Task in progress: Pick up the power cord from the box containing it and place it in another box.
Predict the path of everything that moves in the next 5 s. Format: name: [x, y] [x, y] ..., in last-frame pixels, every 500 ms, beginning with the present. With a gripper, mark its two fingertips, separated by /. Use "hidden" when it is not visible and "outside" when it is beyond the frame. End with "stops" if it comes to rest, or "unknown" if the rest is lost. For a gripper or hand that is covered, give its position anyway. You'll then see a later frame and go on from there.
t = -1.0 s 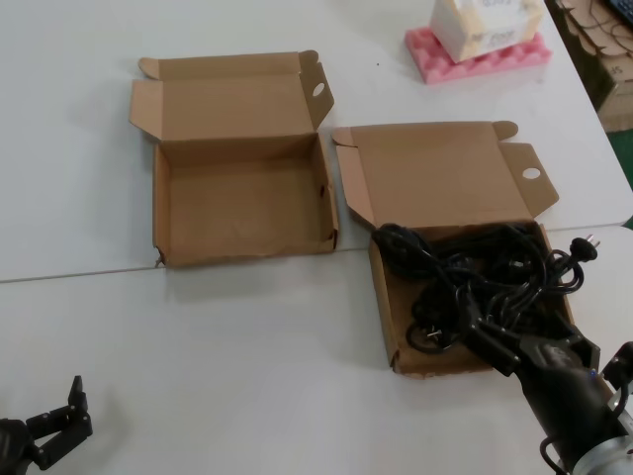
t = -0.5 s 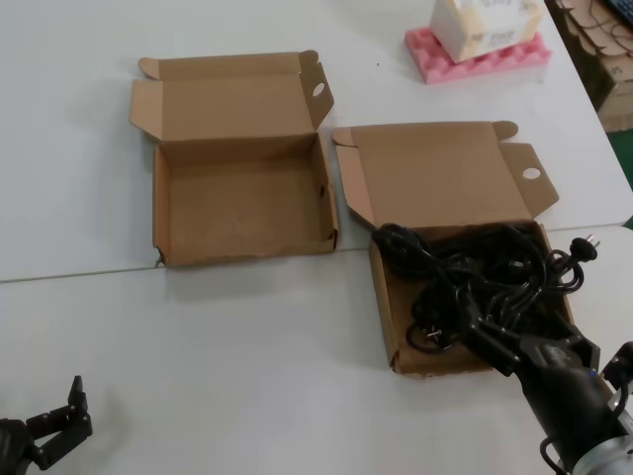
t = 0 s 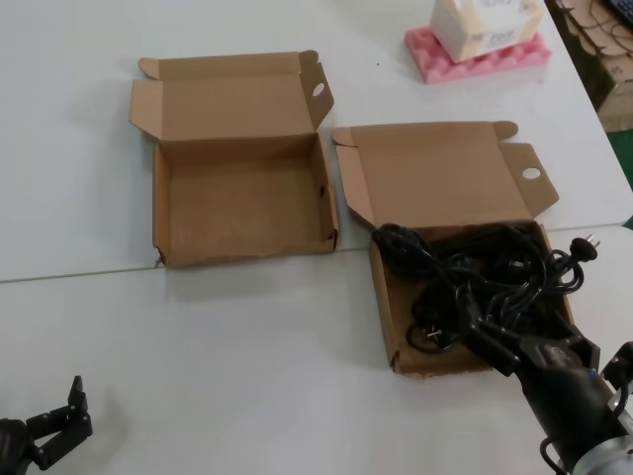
bundled black power cord: [424, 259] [424, 259] [424, 259] [424, 259] [424, 259] [422, 259] [424, 247] [428, 228] [388, 148] [286, 150] [243, 173]
robot's left gripper: outside/[109, 358] outside/[109, 358] [1, 358]/[105, 355] [20, 350]/[92, 349] [44, 344]/[74, 344] [53, 343]/[66, 343] stops
robot's right gripper: [471, 301]/[556, 315] [472, 302]/[558, 313] [473, 275]/[570, 241] [405, 278]/[472, 209] [399, 271]/[452, 209] [396, 258]/[427, 220] [404, 244]/[417, 229] [421, 191]/[429, 185] [383, 95]/[391, 90] [264, 111]/[269, 104] [219, 138]/[223, 129]

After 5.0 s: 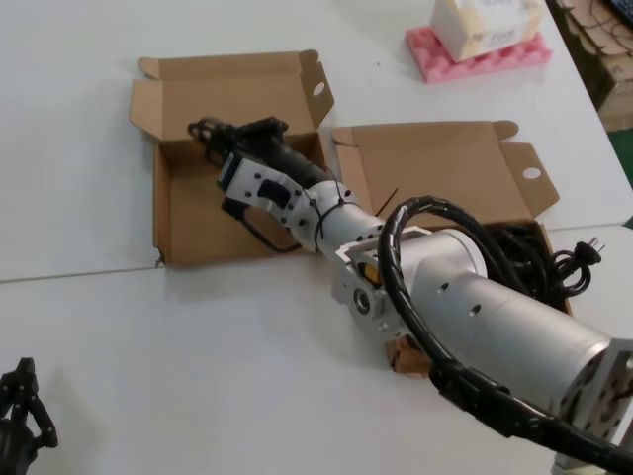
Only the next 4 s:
bundled black power cord: [243, 173] [230, 201] stops
robot's left gripper: [54, 343]/[64, 343] [54, 343]/[64, 343] [54, 343]/[64, 343] [52, 343]/[66, 343] [39, 345]/[78, 344] [19, 351]/[94, 349] [1, 358]/[105, 356] outside/[109, 358] outside/[109, 358]
robot's right gripper: [219, 138]/[223, 129] [227, 117]/[238, 98] [278, 21]/outside [307, 47]/[392, 17] [330, 115]/[424, 95] [364, 173]/[455, 165] [405, 227]/[491, 230] [451, 281]/[536, 293] [468, 298]/[552, 313]

